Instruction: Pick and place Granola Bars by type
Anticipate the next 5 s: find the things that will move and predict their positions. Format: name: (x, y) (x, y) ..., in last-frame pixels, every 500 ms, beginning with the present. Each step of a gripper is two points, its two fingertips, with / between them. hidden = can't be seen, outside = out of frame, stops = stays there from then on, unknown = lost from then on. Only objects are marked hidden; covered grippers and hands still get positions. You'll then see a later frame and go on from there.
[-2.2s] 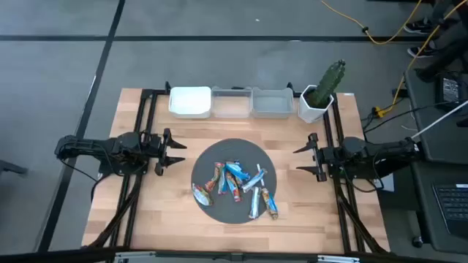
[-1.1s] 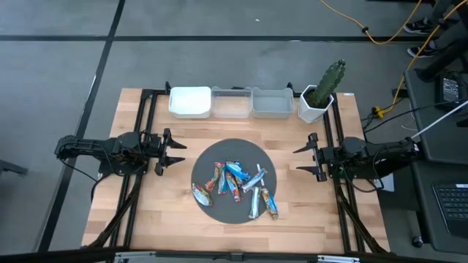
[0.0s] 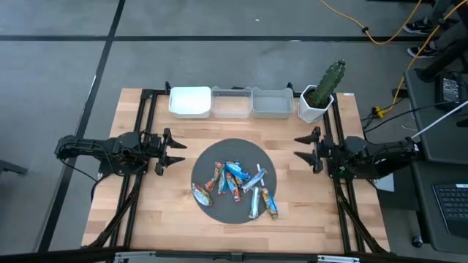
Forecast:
green and silver granola bar: (202, 195) (202, 195) (202, 195) (202, 195) (202, 195) (203, 195) (207, 182) (206, 140) (197, 81) (192, 55) hidden
robot's left gripper: (187, 148)/(186, 158) (183, 130)/(183, 139) (192, 129)/(193, 138) (198, 171)/(196, 180) (199, 181)/(194, 195) (201, 186)/(197, 198) (189, 186)/(189, 187) (204, 127)/(204, 127) (197, 90)/(197, 91) (187, 66)/(187, 66) (189, 101)/(189, 102)
robot's right gripper: (295, 151)/(295, 139) (296, 146)/(296, 135) (297, 145)/(297, 134) (297, 146)/(297, 135) (296, 147)/(296, 136) (296, 152)/(295, 141) (296, 152)/(295, 141) (297, 150)/(296, 139) (300, 141)/(300, 131) (308, 135)/(309, 122) (306, 134)/(308, 122)

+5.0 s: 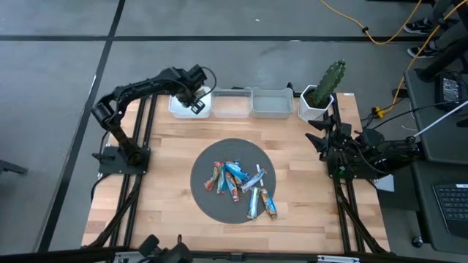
red and brown granola bar: (214, 176) (214, 176) (214, 176) (214, 176) (214, 176) (213, 176) (213, 177) (213, 177) (209, 126) (205, 75) hidden
robot's left gripper: (189, 101)/(189, 102) (186, 100)/(189, 102) (197, 102)/(204, 106) (214, 156)/(214, 163) (216, 168)/(222, 175) (210, 173)/(220, 183) (209, 174)/(218, 182) (212, 181)/(212, 181) (218, 121)/(218, 122) (209, 83)/(209, 83) (188, 77)/(189, 77)

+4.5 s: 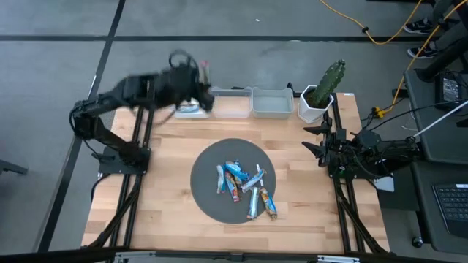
red and brown granola bar: (205, 75) hidden hidden hidden hidden hidden (188, 103) stops
blue and silver granola bar: (221, 179) (221, 179) (221, 179) (221, 179) (221, 179) (221, 179) (221, 179) (221, 179) hidden hidden (216, 135)
robot's left gripper: (209, 83)/(209, 83) (188, 77)/(189, 77) (187, 101)/(187, 102) (187, 99)/(193, 103) (218, 106)/(221, 111) (221, 146)/(224, 150) (222, 171)/(228, 174) (219, 179)/(228, 184) (216, 181)/(226, 188) (221, 187)/(222, 187) (220, 144)/(220, 144)

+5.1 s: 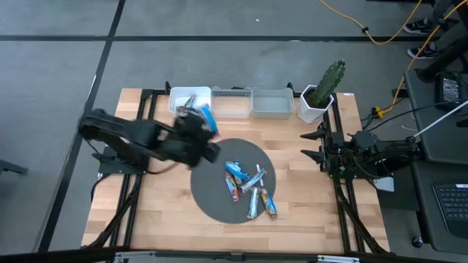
blue and silver granola bar: (209, 121) (191, 76) hidden hidden (192, 104) hidden hidden (192, 104) stops
blue and red granola bar: (232, 187) (232, 187) (232, 187) (232, 187) (232, 187) (232, 187) (232, 187) (232, 187) (232, 187) (233, 188) (237, 175)
robot's left gripper: (214, 131)/(214, 131) (197, 86)/(197, 86) (183, 72)/(183, 72) (190, 102)/(190, 102) (188, 99)/(193, 102) (227, 99)/(228, 104) (228, 131)/(227, 138) (229, 164)/(228, 171) (229, 176)/(225, 187) (229, 176)/(226, 183) (230, 164)/(229, 165)

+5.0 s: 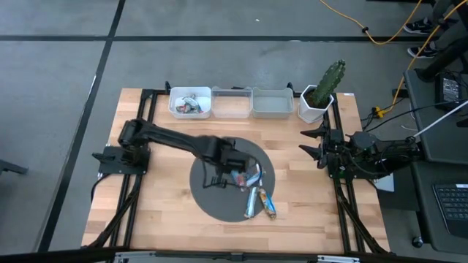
blue and red granola bar: (237, 175) (220, 136) (204, 96) (192, 68) (195, 88) (197, 104) hidden hidden (200, 104) stops
robot's left gripper: (230, 164)/(229, 165) (224, 119)/(224, 121) (193, 67)/(194, 68) (180, 77)/(180, 77) (180, 97)/(182, 98) (183, 93)/(190, 99) (218, 109)/(220, 117) (225, 125)/(227, 136) (228, 154)/(228, 166) (232, 158)/(231, 169) (231, 163)/(231, 169)

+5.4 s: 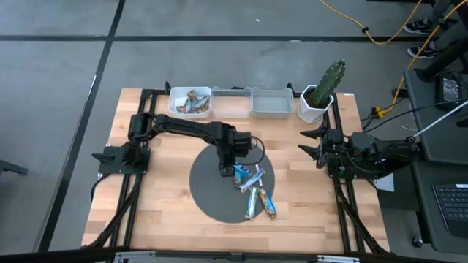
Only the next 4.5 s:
bright blue granola bar: (239, 169) (249, 123) (233, 72) (234, 84) (235, 95) (235, 104) stops
robot's left gripper: (232, 163)/(232, 164) (239, 120)/(239, 121) (223, 74)/(224, 75) (225, 75)/(225, 75) (228, 98)/(229, 99) (224, 92)/(228, 98) (225, 110)/(225, 117) (235, 126)/(232, 138) (243, 151)/(235, 159) (241, 161)/(233, 168)

